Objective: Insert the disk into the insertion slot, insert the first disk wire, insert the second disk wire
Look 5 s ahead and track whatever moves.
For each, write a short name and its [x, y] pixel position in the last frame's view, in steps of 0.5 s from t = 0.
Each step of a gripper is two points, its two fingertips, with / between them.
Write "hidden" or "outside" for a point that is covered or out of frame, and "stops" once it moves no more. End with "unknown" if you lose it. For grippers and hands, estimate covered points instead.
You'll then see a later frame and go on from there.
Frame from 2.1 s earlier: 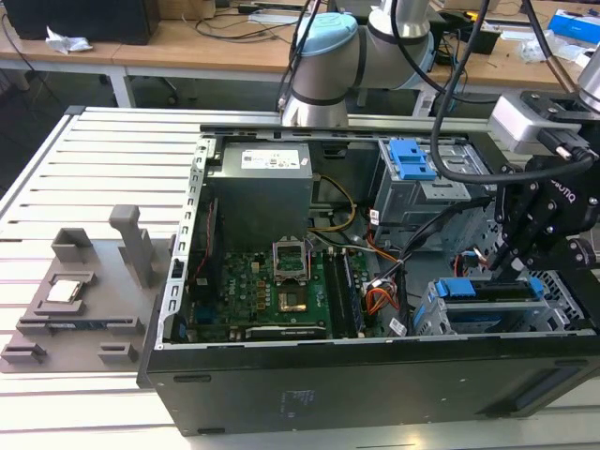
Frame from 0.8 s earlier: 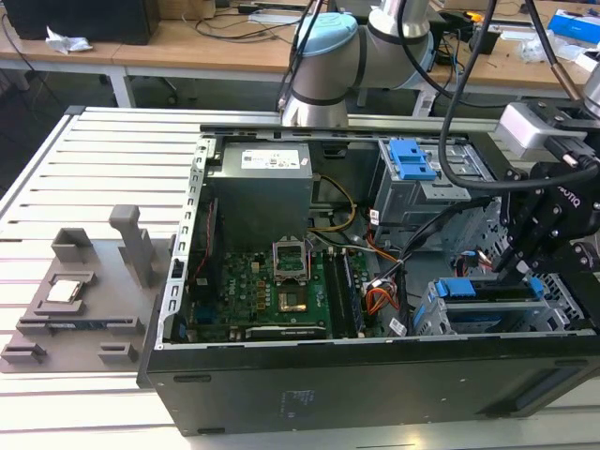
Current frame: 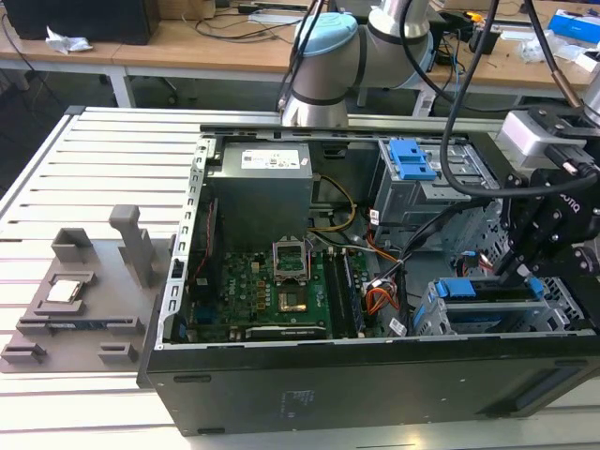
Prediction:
gripper: [510, 270]/[514, 275] [509, 273]/[512, 278] [507, 271]/[514, 281] [515, 259]/[523, 270] [520, 252]/[528, 263] [527, 252]/[527, 252] [530, 247]/[530, 247] stops

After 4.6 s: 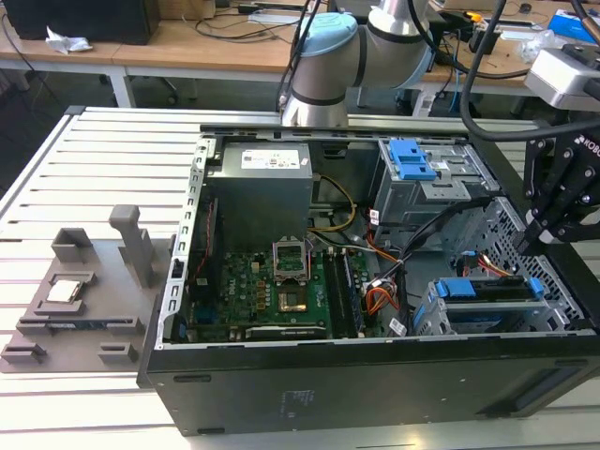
gripper: [532, 245]/[532, 245] [531, 244]/[532, 245] [524, 237]/[536, 253] [490, 240]/[500, 254] [475, 234]/[484, 248] [469, 234]/[478, 247] [469, 240]/[479, 252] [469, 245]/[479, 257] [471, 251]/[481, 263] [474, 257]/[484, 269] [474, 257]/[484, 268]

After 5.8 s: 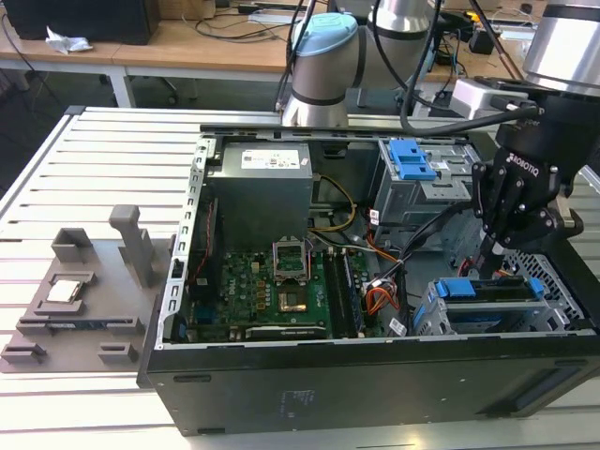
blue SATA data cable: [479, 270] [482, 271] [485, 272] [489, 273] stops
gripper: [486, 262]/[486, 262] [497, 264]/[497, 264] stops

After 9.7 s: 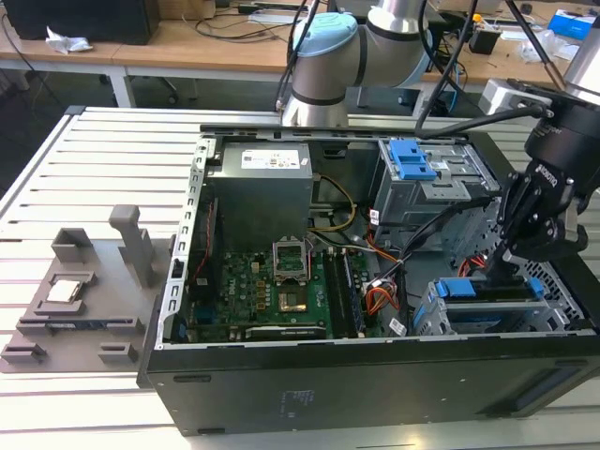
gripper: [502, 269]/[502, 269] [503, 267]/[503, 267] [500, 266]/[501, 266] [503, 271]/[503, 271] [503, 276]/[503, 276] [500, 277]/[500, 278] [499, 276]/[501, 279] [507, 265]/[509, 269] [504, 256]/[504, 256] [494, 246]/[494, 246] [490, 246]/[490, 246]

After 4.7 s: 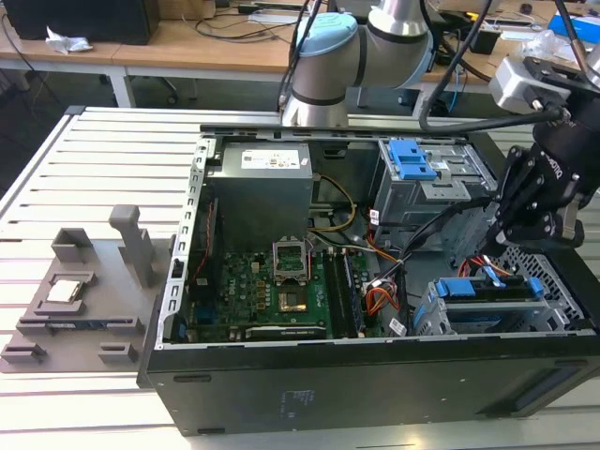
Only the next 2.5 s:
gripper: [492, 246]/[492, 246] [489, 248]/[489, 248] [488, 253]/[488, 253] [487, 259]/[487, 259] [492, 271]/[492, 271] [492, 273]/[492, 273]

